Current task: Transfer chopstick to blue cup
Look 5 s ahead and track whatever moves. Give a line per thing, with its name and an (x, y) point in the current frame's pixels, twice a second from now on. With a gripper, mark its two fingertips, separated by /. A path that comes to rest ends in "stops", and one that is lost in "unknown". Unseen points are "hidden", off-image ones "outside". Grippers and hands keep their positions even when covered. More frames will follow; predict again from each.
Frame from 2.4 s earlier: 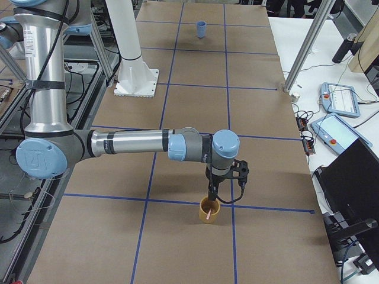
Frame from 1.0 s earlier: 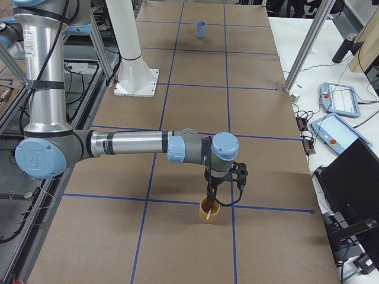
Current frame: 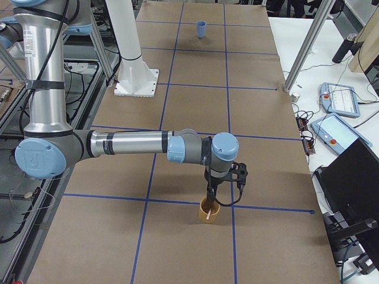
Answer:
blue cup: (201, 30) (201, 30) (201, 30) (201, 30) (201, 30) (201, 30) (202, 30) (208, 30) (213, 33) (217, 47) (218, 60)
robot's left gripper: (215, 1)/(215, 5) (209, 11)/(209, 14) (205, 18)/(205, 21) (202, 20)/(203, 24) (201, 21)/(201, 25) (200, 23)/(200, 27) (199, 27)/(199, 28) (201, 26)/(201, 26) (213, 28)/(213, 28) (214, 43)/(215, 43) (213, 61)/(213, 61)
robot's right gripper: (212, 178)/(209, 199) (212, 178)/(209, 198) (212, 178)/(209, 198) (212, 178)/(209, 199) (212, 178)/(209, 199) (212, 179)/(209, 199) (212, 179)/(209, 200) (212, 179)/(210, 199) (213, 176)/(211, 196) (215, 167)/(214, 187) (218, 163)/(218, 183)

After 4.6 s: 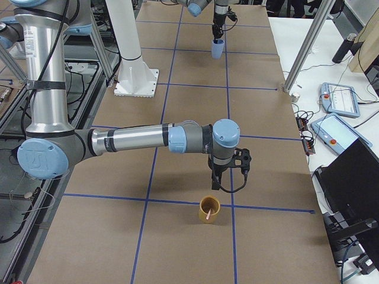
blue cup: (217, 49) (218, 61) (218, 74) (215, 78) stops
robot's left gripper: (214, 46)/(214, 46) (214, 63)/(214, 63) (214, 70)/(214, 71) (210, 74)/(211, 74) (212, 74)/(214, 76) (213, 62)/(218, 68) (213, 54)/(219, 60) (212, 50)/(217, 56) stops
robot's right gripper: (216, 166)/(215, 186) (218, 164)/(217, 184) (217, 165)/(216, 186) (217, 165)/(216, 185) (217, 165)/(216, 185) (215, 169)/(215, 189) (210, 182)/(215, 203) (205, 200)/(219, 220) (202, 208)/(219, 224) (201, 214)/(214, 224) (204, 221)/(207, 223)

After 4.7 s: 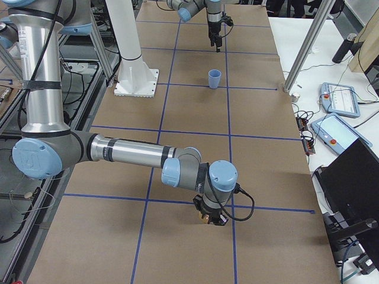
pink chopstick: (209, 214) (209, 214) (209, 214) (213, 210) (220, 201) (236, 178) (258, 145) (250, 107) (239, 84) (227, 75) (215, 65)
yellow-brown cup: (209, 209) (209, 209) (209, 209) (212, 209) (217, 208) stops
robot's left gripper: (211, 49)/(216, 54) (211, 49)/(216, 54) (211, 48)/(216, 54) (211, 48)/(216, 54) (211, 48)/(216, 54) (211, 48)/(216, 54) (213, 44)/(217, 49) (221, 30)/(223, 36) (225, 21)/(226, 27) (227, 18)/(228, 24) (227, 18)/(228, 24)
robot's right gripper: (203, 217)/(210, 223) (204, 222)/(206, 223) (206, 221)/(208, 222) (205, 215)/(207, 217) (215, 201)/(217, 203) (229, 186)/(231, 187) (250, 141)/(252, 143) (243, 101)/(245, 102) (222, 67)/(223, 68) (203, 56)/(204, 57) (201, 58)/(202, 59)

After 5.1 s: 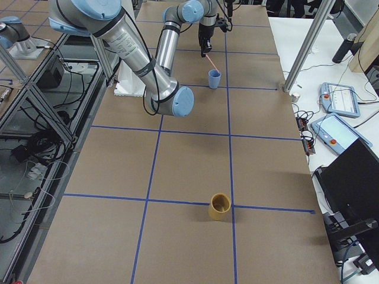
pink chopstick: (213, 63) (211, 66) (210, 68) (209, 70) (208, 71) (208, 72) hidden hidden (208, 72) stops
robot's left gripper: (227, 18)/(228, 24) (228, 18)/(228, 24) (228, 18)/(228, 24) (228, 18)/(228, 24) (228, 18)/(228, 24) (228, 18)/(228, 24) (229, 16)/(229, 22) (228, 12)/(228, 19) (223, 2)/(222, 8) outside/(218, 4) outside/(213, 2)
robot's right gripper: (202, 57)/(203, 58) (201, 58)/(202, 59) (198, 60)/(198, 61) (199, 63)/(199, 64) (199, 64)/(200, 65) (202, 58)/(206, 65) (216, 64)/(221, 74) (224, 92)/(228, 104) (227, 126)/(229, 142) (217, 164)/(217, 184) (207, 182)/(204, 204)

